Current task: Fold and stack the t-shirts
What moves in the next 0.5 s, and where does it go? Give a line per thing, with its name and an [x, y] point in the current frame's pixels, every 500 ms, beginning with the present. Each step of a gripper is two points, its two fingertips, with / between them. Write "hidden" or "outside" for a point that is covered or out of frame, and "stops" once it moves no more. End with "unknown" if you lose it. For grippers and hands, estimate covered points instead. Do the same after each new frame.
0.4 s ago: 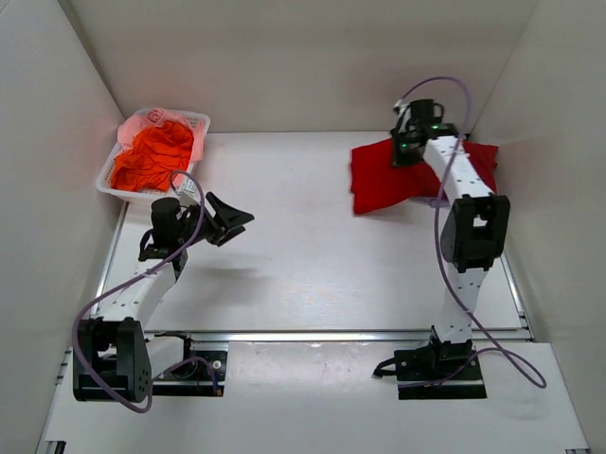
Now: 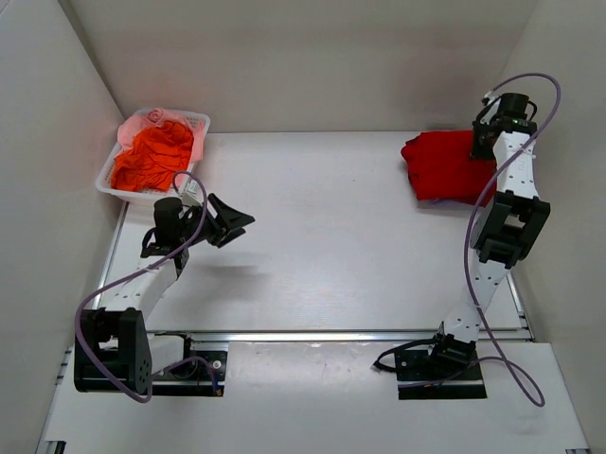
robot's right gripper: [471, 156]/[472, 156] [471, 162]/[500, 164]

